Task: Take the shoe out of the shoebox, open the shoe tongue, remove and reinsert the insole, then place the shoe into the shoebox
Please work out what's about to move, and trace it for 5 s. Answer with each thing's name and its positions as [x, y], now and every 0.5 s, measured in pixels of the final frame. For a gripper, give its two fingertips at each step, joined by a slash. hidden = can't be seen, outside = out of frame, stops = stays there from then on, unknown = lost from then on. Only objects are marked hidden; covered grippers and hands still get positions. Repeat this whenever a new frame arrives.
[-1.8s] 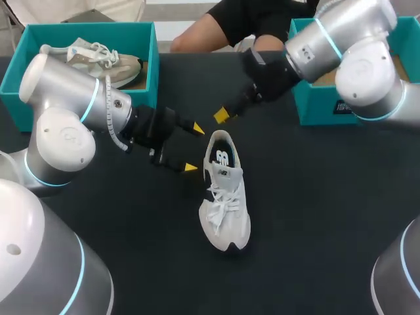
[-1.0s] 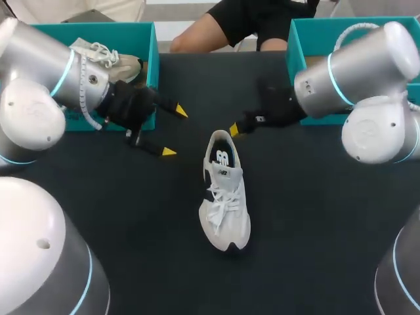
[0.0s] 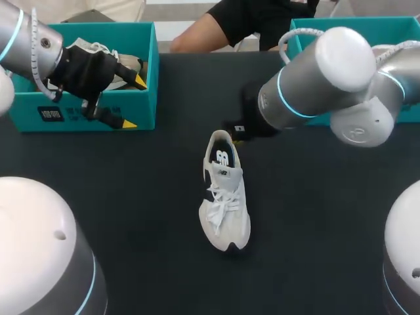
robot's right gripper: [233, 142]/[233, 142] [232, 140]/[232, 140] [231, 154]/[231, 154] [225, 166]/[225, 166] [231, 170]/[231, 170] [225, 178]/[225, 178] [225, 161]/[225, 161] [228, 169]/[228, 169] [227, 165]/[227, 165] [236, 167]/[236, 167] [226, 170]/[226, 170]

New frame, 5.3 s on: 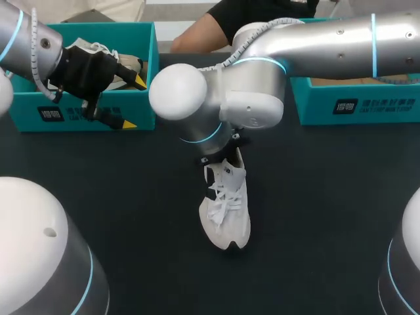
robot's right gripper: [232, 167]/[232, 167] [220, 160]/[220, 160] [223, 165]/[223, 165] [224, 175]/[224, 175] [223, 175]/[223, 175] [224, 172]/[224, 172] [220, 173]/[223, 173] [207, 175]/[234, 173] [204, 176]/[238, 172] [206, 176]/[242, 173] [208, 185]/[245, 184]

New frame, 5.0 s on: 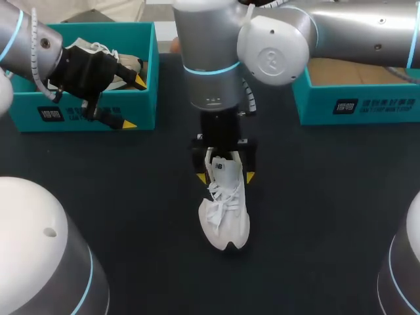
white sneaker: [224, 193] [224, 193] [224, 193] [224, 193] [224, 193] [224, 193] [224, 193] [223, 193] [222, 192] [231, 165] [245, 138]
robot's right gripper: [208, 185]/[245, 184] [217, 181]/[230, 180] [221, 174]/[228, 173] [223, 166]/[233, 164] [212, 159]/[239, 140] [210, 150]/[226, 121] [221, 151]/[220, 121] [223, 151]/[221, 128] [225, 145]/[225, 141] [230, 117]/[230, 114] [242, 89]/[242, 85]

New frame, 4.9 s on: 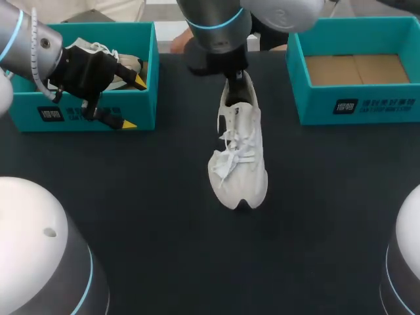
white sneaker: [239, 143] [269, 119] [322, 73] [331, 67] [359, 59] [403, 53] [399, 48] [380, 40] [375, 38] [377, 39] [372, 45]
robot's right gripper: [241, 89]/[240, 86] [265, 67]/[264, 64] [312, 30]/[311, 26] [327, 19]/[326, 16] [357, 15]/[357, 12] [412, 20]/[412, 17] outside outside outside outside outside

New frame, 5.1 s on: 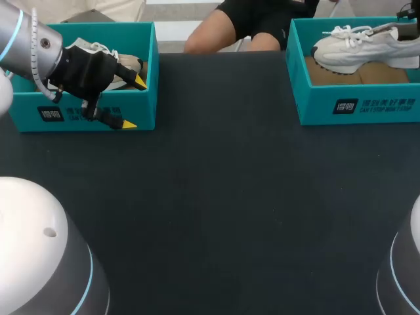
white sneaker: [370, 47] [374, 60] [374, 71] [370, 84] [369, 88] stops
robot's left gripper: [144, 94]/[135, 128] [144, 94]/[135, 128] [144, 94]/[135, 128] [144, 94]/[135, 128] [144, 94]/[135, 128] [144, 94]/[135, 128] [144, 94]/[135, 128] [144, 94]/[135, 128] [144, 94]/[135, 128] [137, 89]/[125, 123] [110, 75]/[89, 106]
robot's right gripper: outside outside outside outside outside [418, 96]/outside [416, 86]/outside [399, 73]/outside [377, 74]/[413, 71] [377, 77]/[414, 74] [377, 78]/[414, 75]

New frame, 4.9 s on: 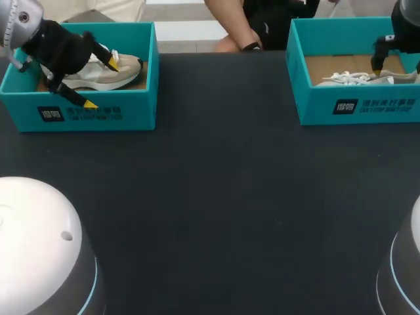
robot's left gripper: [115, 75]/[97, 108] [92, 76]/[62, 99] [88, 73]/[54, 90] [51, 59]/[16, 63] [46, 55]/[11, 53] [41, 45]/[8, 41] [43, 44]/[15, 39] [46, 48]/[30, 45] [51, 57]/[38, 55] [53, 65]/[40, 63] [47, 66]/[43, 65]

